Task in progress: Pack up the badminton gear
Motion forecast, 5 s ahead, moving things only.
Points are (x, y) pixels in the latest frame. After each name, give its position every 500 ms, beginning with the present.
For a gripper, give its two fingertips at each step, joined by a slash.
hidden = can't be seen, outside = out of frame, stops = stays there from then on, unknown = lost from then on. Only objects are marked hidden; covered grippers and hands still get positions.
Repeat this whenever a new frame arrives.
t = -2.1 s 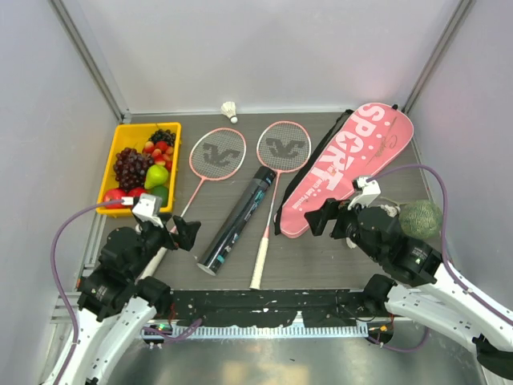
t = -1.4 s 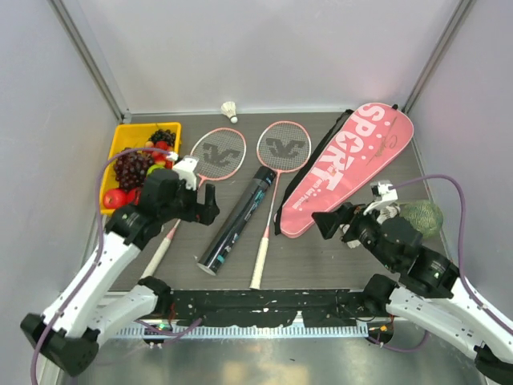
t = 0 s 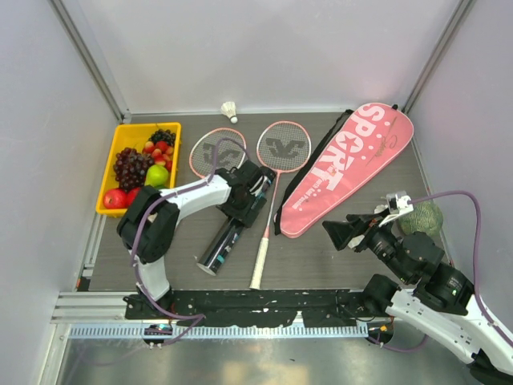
black shuttlecock tube: (236, 221) (233, 223) (230, 225) (229, 229) (230, 232) (230, 236) (235, 235) (240, 235) (236, 234) (232, 233) (230, 233)
clear round tube lid: (268, 171) (276, 177) (283, 184) (285, 196) (285, 210) (286, 222) (291, 222) (296, 223) (292, 222) (289, 222) (286, 222)
robot's left gripper: (229, 215)/(248, 226) (230, 212)/(246, 221) (224, 211)/(236, 229) (218, 227)/(227, 248) (218, 231)/(225, 252) (218, 231)/(225, 252) (217, 229)/(224, 250) (224, 227)/(231, 248) (229, 225)/(236, 247) (214, 227)/(220, 247) (213, 226)/(220, 247)
robot's right gripper: (323, 221)/(346, 215) (321, 222)/(344, 216) (319, 225)/(335, 215) (308, 230)/(312, 225) (285, 233)/(290, 226) (281, 229)/(285, 224) (283, 226)/(284, 225) (294, 227)/(295, 226) (301, 230)/(301, 230) (313, 224)/(314, 224) (290, 230)/(297, 221)

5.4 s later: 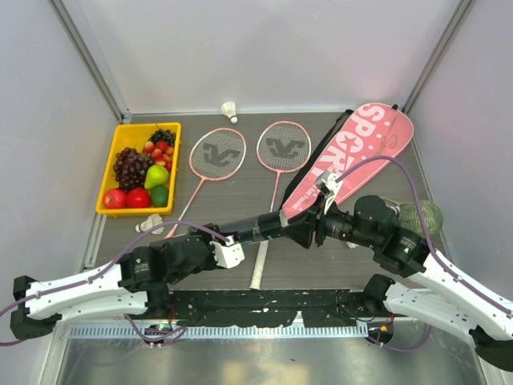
black shuttlecock tube: (228, 233) (228, 233) (228, 233) (229, 233) (228, 233) (227, 236) (230, 237) (229, 237) (221, 220) (184, 208) (175, 205)
clear round tube lid: (285, 223) (284, 223) (284, 224) (286, 224) (285, 224) (284, 226) (288, 227) (292, 229) (305, 205) (283, 204) (259, 214)
robot's left gripper: (213, 227)/(220, 247) (214, 228)/(220, 248) (213, 228)/(220, 248) (215, 227)/(222, 247) (214, 227)/(221, 247) (216, 228)/(222, 249) (217, 227)/(224, 248) (215, 227)/(221, 247) (202, 216)/(214, 234) (169, 205)/(190, 218) (165, 205)/(186, 217)
robot's right gripper: (281, 230)/(288, 220) (278, 230)/(286, 220) (279, 227)/(280, 226) (293, 227)/(293, 227) (288, 231)/(293, 224) (281, 231)/(282, 228) (285, 229)/(285, 228) (296, 233)/(296, 233) (306, 212)/(306, 211) (285, 197)/(285, 196) (252, 212)/(253, 212)

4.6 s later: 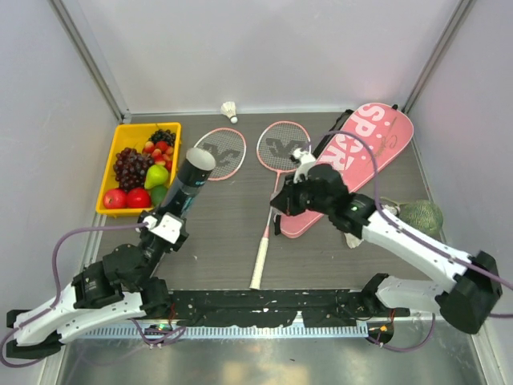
black shuttlecock tube: (174, 205) (175, 205) (176, 206) (180, 209) (187, 211) (192, 212) (194, 214) (197, 215) (208, 226) (222, 258) (226, 278)
clear round tube lid: (277, 204) (253, 215) (251, 219) stops
white feather shuttlecock: (350, 235) (350, 235) (350, 235) hidden hidden (350, 235) (350, 235) (350, 235) (350, 235) (351, 228) (350, 215)
robot's left gripper: (165, 205)/(186, 217) (166, 205)/(186, 217) (166, 206)/(187, 218) (172, 207)/(192, 220) (179, 209)/(197, 223) (181, 210)/(199, 225) (184, 211)/(201, 226) (185, 212)/(202, 227) (199, 220)/(212, 238) (221, 247)/(224, 270) (225, 259)/(225, 282)
robot's right gripper: (273, 203)/(273, 203) (245, 213)/(245, 212) (239, 217)/(247, 214) (265, 209)/(276, 209) (336, 218)/(347, 224) (356, 227)/(367, 236) (349, 233)/(360, 242) (350, 231)/(360, 239) (350, 228)/(357, 235) (353, 229)/(353, 229) (349, 212)/(349, 212)

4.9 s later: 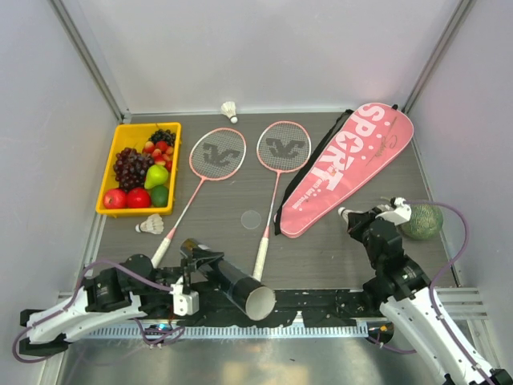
black shuttlecock tube: (226, 277) (226, 274) (228, 260) (228, 244) (229, 235) stops
white feather shuttlecock: (352, 217) (334, 214) (327, 219) (326, 221) (320, 218) (308, 213) (282, 221) hidden hidden hidden hidden
robot's left gripper: (225, 258)/(225, 281) (227, 258)/(227, 279) (226, 233)/(229, 255) (222, 224)/(229, 246) (224, 225)/(231, 247) (224, 223)/(231, 245) (225, 226)/(232, 247) (222, 225)/(229, 247) stops
robot's right gripper: (350, 215)/(351, 216) (329, 213)/(329, 212) (339, 227)/(339, 227) (339, 233)/(339, 232) (327, 218)/(327, 218) (315, 213)/(316, 212) (280, 229)/(280, 228) (278, 227)/(285, 215) (289, 223)/(294, 217) (273, 225)/(275, 222) (275, 217)/(282, 214)

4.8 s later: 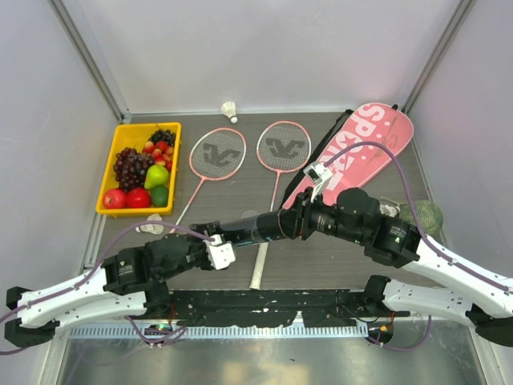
black shuttlecock tube: (232, 233) (225, 232) (217, 233) (217, 238) (217, 238) (218, 239) (220, 242) stops
white feather shuttlecock: hidden hidden (265, 224) (265, 231) (266, 232) (267, 235) (268, 242) (268, 247) stops
white feather shuttlecock: (386, 213) hidden hidden (386, 213) (386, 213) (386, 213) (386, 213) (386, 213) (386, 213) (384, 211) (381, 203)
robot's right gripper: (268, 222)/(273, 219) (314, 207)/(324, 205) (354, 183)/(374, 182) (372, 194)/(387, 187) (377, 199)/(393, 192) (377, 207)/(391, 199) (378, 209)/(389, 202) (378, 209)/(389, 202) (381, 211)/(390, 204) (388, 209)/(395, 204) (390, 200)/(391, 200)

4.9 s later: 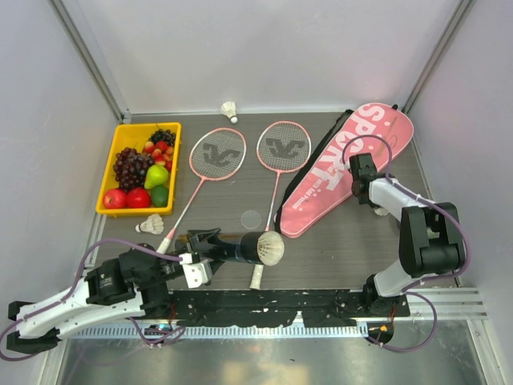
black shuttlecock tube: (218, 246) (221, 245) (223, 241) (226, 238) (227, 239) (228, 240) (229, 239) (231, 239) (233, 238) (234, 236) (235, 234)
white feather shuttlecock: (264, 248) (269, 243) (272, 237) (273, 231) hidden hidden hidden hidden hidden hidden hidden
white feather shuttlecock: (382, 206) (369, 174) (343, 179) (312, 208) (293, 228) (277, 236) (278, 234) (280, 231) (280, 229) (277, 227) (280, 221)
robot's right gripper: (391, 202)/(391, 202) (392, 171)/(393, 171) (340, 162)/(340, 162) (321, 204)/(321, 204) (302, 231)/(302, 231) (284, 233)/(284, 233) (288, 231)/(295, 227) (296, 225)/(300, 223) (284, 229)/(286, 228) (272, 224)/(274, 224) (294, 206)/(301, 204)

